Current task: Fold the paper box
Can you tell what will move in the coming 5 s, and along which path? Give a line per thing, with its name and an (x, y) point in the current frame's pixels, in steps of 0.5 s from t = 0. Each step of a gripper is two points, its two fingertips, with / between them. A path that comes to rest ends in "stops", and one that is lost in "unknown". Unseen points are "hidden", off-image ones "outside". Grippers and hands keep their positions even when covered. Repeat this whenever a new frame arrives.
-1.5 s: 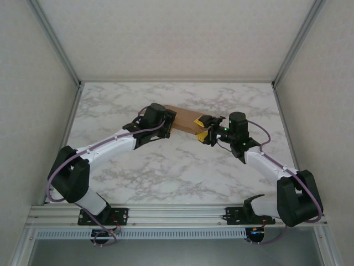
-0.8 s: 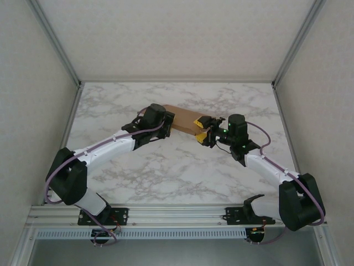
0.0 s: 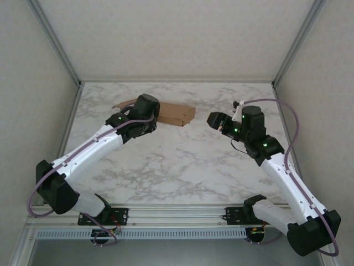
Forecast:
brown cardboard box: (159, 112) (154, 119) (148, 125) (147, 126) (151, 131) (154, 133) (156, 135) (158, 136) stops
robot's left gripper: (153, 119)/(155, 110) (137, 123)/(141, 114) (139, 130)/(143, 122) (140, 130)/(144, 120) (138, 126)/(149, 112) (121, 106)/(138, 97) (111, 95)/(128, 84) (99, 89)/(113, 77) (122, 96)/(132, 88) (128, 93)/(135, 85) (133, 99)/(139, 92)
robot's right gripper: (209, 117)/(218, 122) (187, 144)/(196, 130) (167, 144)/(174, 126) (164, 139)/(169, 129) (170, 147)/(176, 138) (175, 150)/(180, 141) (175, 153)/(183, 141) (180, 140)/(190, 129) (188, 128)/(198, 124) (186, 142)/(193, 140) (187, 139)/(191, 139)

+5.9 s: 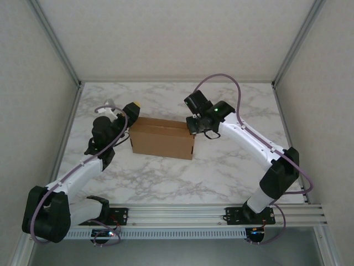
robot's left gripper: (132, 110)/(138, 104) (131, 113)/(137, 106) (132, 116)/(139, 111) (131, 117)/(140, 111) (131, 117)/(139, 113) (131, 115)/(139, 111) (130, 119)/(137, 115) (130, 121)/(136, 117) (130, 121)/(137, 117) (130, 122)/(136, 118) (131, 127)/(136, 123)
robot's right gripper: (194, 127)/(196, 127) (194, 121)/(196, 121) (196, 124)/(197, 124) (194, 124)/(195, 124) (194, 125)/(195, 125) (194, 125)/(195, 125) (193, 127)/(195, 127) (192, 129)/(195, 128) (185, 131)/(196, 130) (188, 123)/(199, 123) (191, 131)/(197, 132)

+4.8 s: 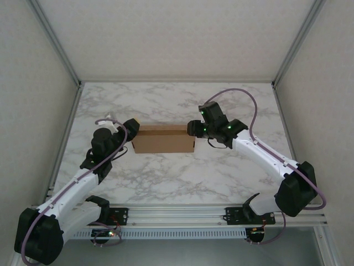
brown cardboard box: (164, 139) (164, 139) (164, 139) (164, 138) (163, 138) (163, 137) (163, 136) (163, 135) (164, 135) (166, 132) (170, 132)
robot's left gripper: (130, 124)/(136, 120) (130, 128)/(137, 122) (127, 131)/(136, 125) (128, 135)/(134, 130) (130, 137)/(134, 132) (130, 136)/(133, 132) (130, 135)/(133, 131) (130, 135)/(134, 131) (130, 134)/(134, 130) (131, 131)/(135, 128) (140, 118)/(144, 116)
robot's right gripper: (191, 128)/(199, 129) (192, 132)/(200, 132) (194, 129)/(203, 131) (193, 131)/(200, 133) (193, 132)/(198, 134) (192, 131)/(198, 135) (195, 130)/(200, 133) (196, 129)/(199, 132) (197, 120)/(202, 124) (193, 124)/(195, 126) (200, 120)/(203, 121)

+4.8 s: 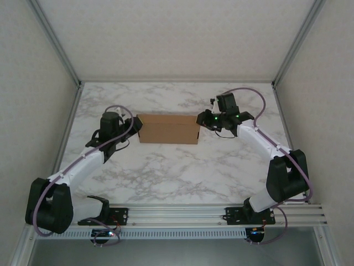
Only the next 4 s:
brown cardboard box: (169, 129) (172, 136) (176, 142) (179, 147) stops
robot's left gripper: (137, 123)/(141, 121) (146, 130)/(150, 129) (146, 144)/(152, 143) (143, 154)/(153, 151) (134, 131)/(150, 126) (94, 113)/(114, 105) (88, 132)/(107, 125) (94, 129)/(113, 124) (94, 129)/(113, 124)
robot's right gripper: (197, 121)/(199, 123) (207, 128)/(210, 128) (207, 145)/(212, 145) (207, 155)/(214, 157) (207, 135)/(224, 139) (219, 108)/(241, 105) (230, 132)/(249, 132) (230, 129)/(249, 130) (230, 129)/(248, 130)

